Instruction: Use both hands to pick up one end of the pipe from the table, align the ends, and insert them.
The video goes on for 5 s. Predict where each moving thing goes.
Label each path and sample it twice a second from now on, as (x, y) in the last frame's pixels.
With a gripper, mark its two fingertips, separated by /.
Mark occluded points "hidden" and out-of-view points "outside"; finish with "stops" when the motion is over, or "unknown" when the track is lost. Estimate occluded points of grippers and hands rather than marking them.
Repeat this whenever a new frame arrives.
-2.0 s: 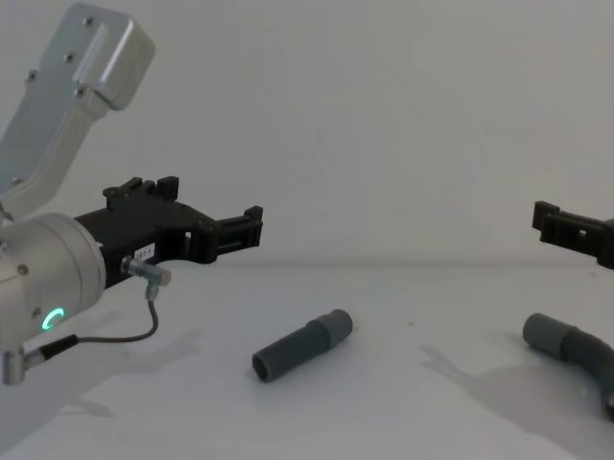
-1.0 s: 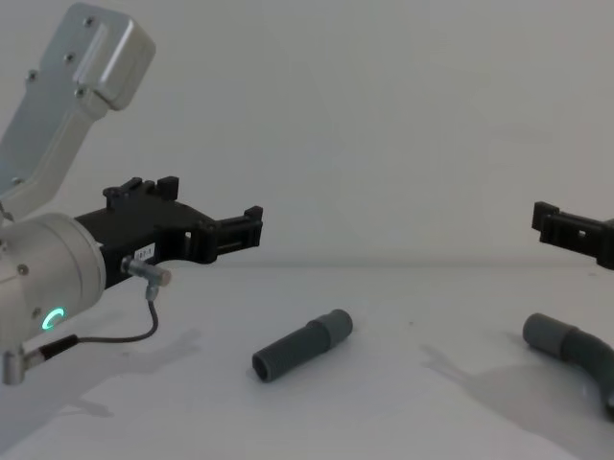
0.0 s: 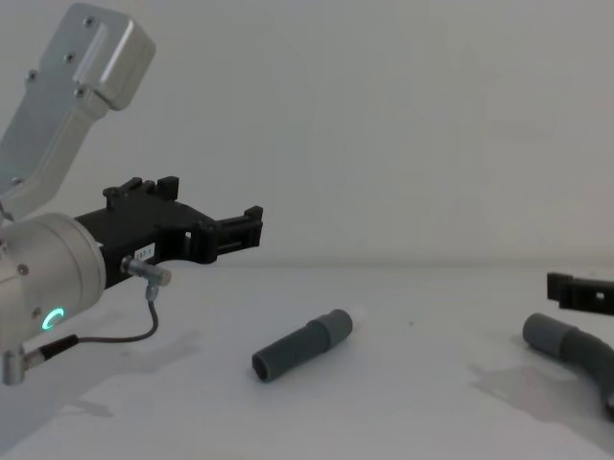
curved gray corrugated hose: (580, 356) (580, 356) (580, 356) (580, 356) (579, 356) (570, 357) stops
left gripper: (255, 224)/(170, 191) (255, 224)/(170, 191) (255, 224)/(170, 191) (255, 224)/(170, 191) (255, 224)/(170, 191) (259, 226)/(175, 193) (281, 234)/(199, 205) (306, 256)/(227, 235) (322, 286)/(251, 262) (326, 306)/(261, 270) (331, 323)/(271, 284)
right gripper: (552, 287)/(612, 289) (549, 316)/(612, 315) (546, 346)/(612, 341) (542, 360)/(612, 347) (548, 361)/(606, 349) (561, 361)/(588, 352) stops

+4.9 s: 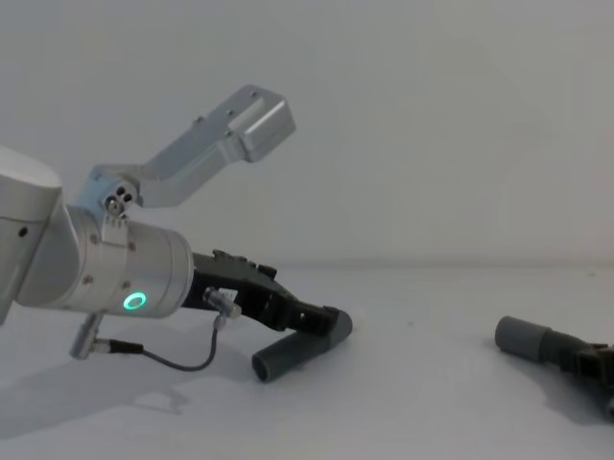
short gray hose with white connector: (306, 344) (306, 344) (306, 344) (304, 343) (301, 340) (302, 334) (301, 277) (306, 200) (315, 169) (321, 155) (312, 163)
curved gray corrugated hose: (568, 357) (568, 357) (568, 357) (568, 357) (567, 356) (564, 351) (549, 289) (534, 226) (525, 201) (520, 188) (527, 191)
left gripper: (331, 321)/(270, 281) (333, 329)/(279, 294) (334, 337)/(287, 308) (333, 341)/(298, 321) (329, 337)/(304, 323) (331, 331)/(305, 317) (327, 273)/(301, 259) (332, 197)/(308, 182) (339, 166)/(319, 150) (345, 154)/(328, 136) (333, 164)/(320, 145)
right gripper: (563, 359)/(585, 352) (563, 359)/(585, 352) (563, 359)/(585, 352) (563, 359)/(585, 352) (563, 358)/(585, 351) (560, 354)/(582, 346) (543, 291)/(566, 283) (525, 228)/(548, 218) (517, 203)/(537, 191) (515, 191)/(531, 174) (525, 195)/(537, 177)

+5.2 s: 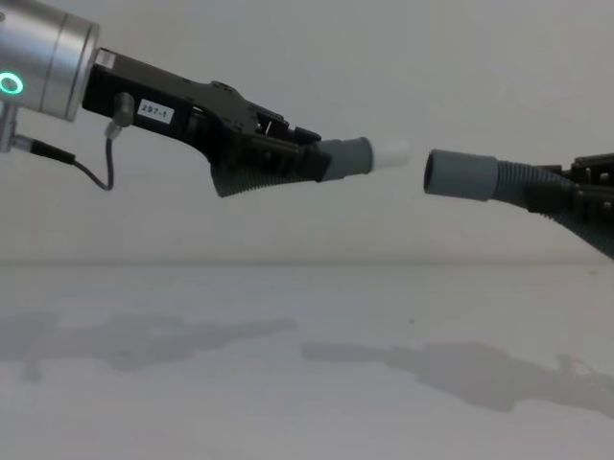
short gray hose with white connector: (306, 166) (300, 176) (301, 193) (311, 197) (314, 198) (310, 203) (306, 202) (302, 198) (303, 200) (307, 204) (310, 201)
curved gray corrugated hose: (531, 193) (531, 203) (527, 211) (527, 201) (524, 205) (519, 212) (515, 218) (513, 223) (510, 220) (507, 212) (503, 210)
left gripper: (326, 168)/(315, 148) (319, 178)/(312, 157) (322, 196)/(314, 174) (331, 202)/(322, 181) (334, 202)/(326, 182) (332, 206)/(323, 185) (327, 205)/(318, 185) (321, 202)/(314, 182) (321, 204)/(313, 184) (323, 209)/(316, 188) (327, 205)/(318, 185)
right gripper: (530, 198)/(540, 179) (528, 209)/(537, 190) (522, 214)/(532, 195) (523, 205)/(535, 187) (519, 208)/(531, 190) (513, 215)/(524, 196) (508, 220)/(520, 202) (506, 225)/(517, 207) (502, 221)/(513, 203) (495, 211)/(507, 194) (490, 208)/(500, 191)

